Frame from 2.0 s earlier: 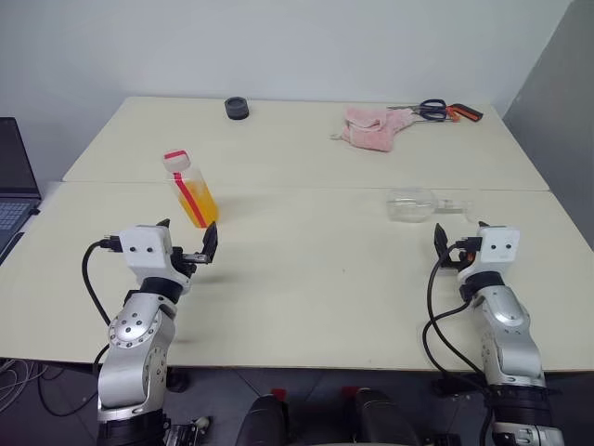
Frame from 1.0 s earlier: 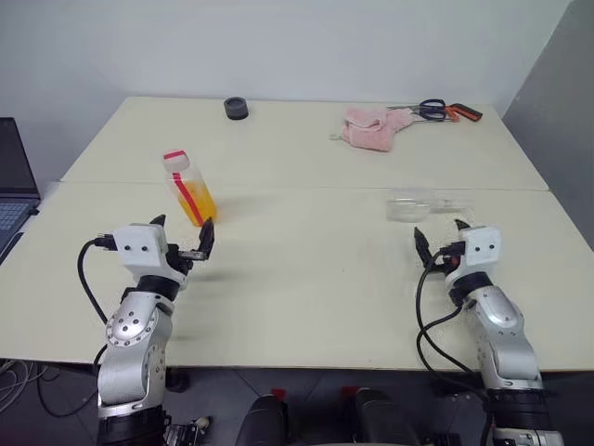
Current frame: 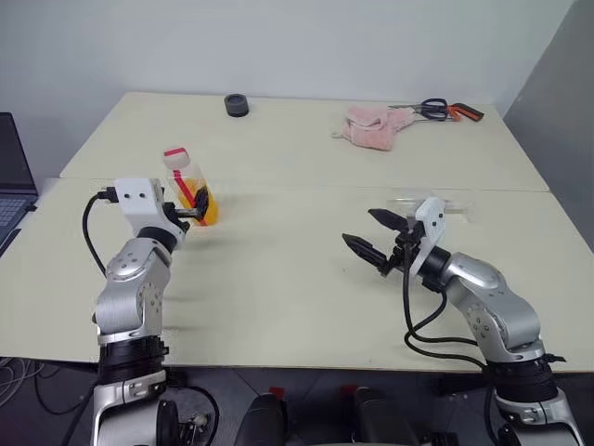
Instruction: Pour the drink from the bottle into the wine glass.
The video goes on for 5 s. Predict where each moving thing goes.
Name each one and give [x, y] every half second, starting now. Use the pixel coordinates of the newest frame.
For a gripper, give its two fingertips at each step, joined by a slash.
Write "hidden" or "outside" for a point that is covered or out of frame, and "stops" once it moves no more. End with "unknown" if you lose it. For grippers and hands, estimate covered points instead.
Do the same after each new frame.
bottle of orange drink: [192, 193] [192, 193] [192, 194] [193, 194] [225, 195] [305, 215] [339, 234] [343, 237] [341, 237] [340, 234] [341, 230]
white cap with red stripe: [176, 160] [175, 157] [176, 158] [179, 160] [212, 161] [301, 181] [341, 201] [347, 206] [346, 207] [345, 205] [345, 200]
left gripper: [158, 186]/[206, 186] [160, 172]/[208, 172] [166, 172]/[205, 173] [173, 173]/[201, 174] [206, 174]/[234, 177] [298, 192]/[318, 205] [337, 211]/[353, 230] [342, 215]/[356, 235] [340, 215]/[356, 237] [339, 213]/[355, 235] [340, 208]/[355, 228]
right gripper: [342, 234]/[368, 211] [339, 233]/[365, 209] [337, 234]/[363, 209] [335, 236]/[361, 211] [342, 235]/[368, 208] [342, 230]/[367, 198] [333, 211]/[364, 183] [325, 211]/[355, 185] [327, 210]/[344, 190] [328, 209]/[346, 188] [328, 203]/[358, 181]

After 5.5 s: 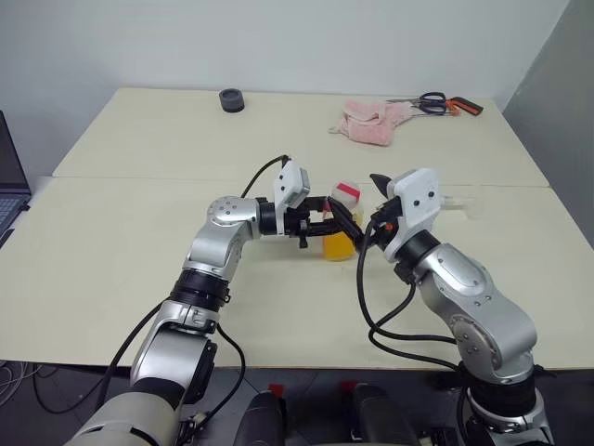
right gripper: [328, 197]/[369, 175] [328, 192]/[351, 180] [326, 203]/[339, 183] [337, 208]/[362, 185] [326, 200]/[359, 181] [329, 192]/[353, 179] [325, 204]/[349, 182] [319, 218]/[344, 185] [326, 215]/[355, 184] [319, 198]/[358, 173] [322, 191]/[346, 178]

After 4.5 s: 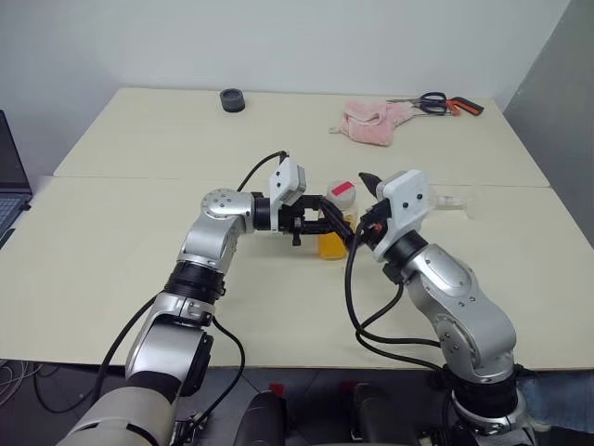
right gripper: [319, 198]/[358, 173] [322, 191]/[346, 178] [315, 192]/[329, 175] [315, 194]/[332, 171] [315, 194]/[342, 165] [319, 189]/[354, 159] [324, 192]/[360, 163] [328, 195]/[364, 166] [327, 198]/[362, 168] [317, 204]/[351, 171] [319, 197]/[355, 165]

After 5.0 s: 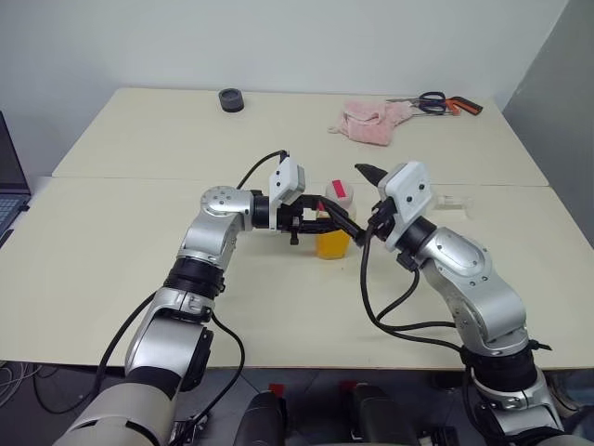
right gripper: [319, 197]/[355, 165] [328, 199]/[363, 168] [335, 203]/[369, 173] [337, 206]/[371, 175] [327, 204]/[361, 170] [321, 200]/[356, 166] [322, 199]/[357, 165] [328, 200]/[363, 168] [330, 203]/[366, 174] [329, 220]/[361, 185] [335, 218]/[367, 185]

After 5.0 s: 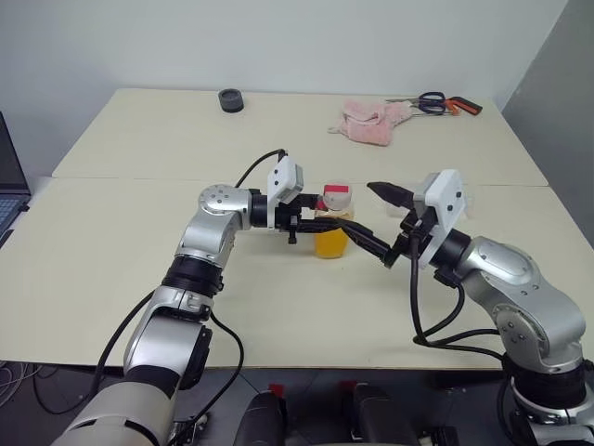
bottle of orange drink: [335, 223] [335, 223] [335, 223] [335, 223] [335, 223] [335, 223] [335, 223] [335, 223] [327, 216] [286, 189] [240, 184]
white cap with red stripe: [337, 194] [337, 193] [338, 193] [338, 192] [338, 190] [341, 184] [368, 194] [445, 261] [463, 281] hidden hidden
left gripper: [332, 201]/[346, 223] [332, 200]/[347, 223] [332, 200]/[347, 222] [332, 200]/[347, 222] [332, 200]/[347, 222] [332, 200]/[348, 222] [332, 201]/[347, 223] [333, 201]/[348, 223] [323, 194]/[339, 214] [274, 170]/[298, 182] [227, 167]/[251, 174]
right gripper: [335, 218]/[367, 185] [328, 214]/[358, 180] [322, 209]/[349, 175] [317, 203]/[341, 171] [321, 190]/[336, 173] [325, 183]/[340, 169] [350, 195]/[368, 177] [429, 260]/[451, 250] [429, 275]/[463, 262] [362, 256]/[388, 225] [313, 249]/[336, 214]

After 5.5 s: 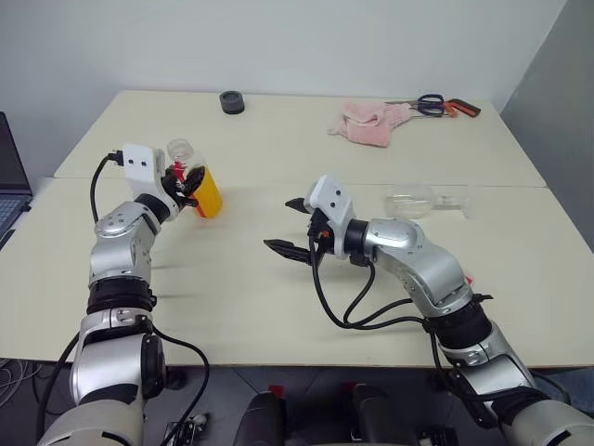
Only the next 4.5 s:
clear wine glass: [427, 203] [427, 203] [427, 203] [427, 203] [426, 202] [424, 202] [422, 200] [420, 198] [367, 192] [302, 192]
left gripper: [179, 164]/[204, 166] [172, 172]/[213, 179] [165, 198]/[205, 208] [245, 196]/[275, 224] [279, 213]/[297, 251] [296, 227]/[304, 269] [295, 225]/[304, 268] [281, 222]/[294, 261] [252, 219]/[270, 253] [233, 213]/[257, 243]
right gripper: [264, 242]/[285, 203] [263, 241]/[285, 204] [285, 249]/[308, 215] [355, 258]/[380, 227] [401, 236]/[421, 205] [438, 215]/[449, 184] [437, 206]/[443, 188] [437, 201]/[440, 190] [372, 204]/[379, 197] [296, 211]/[305, 208]

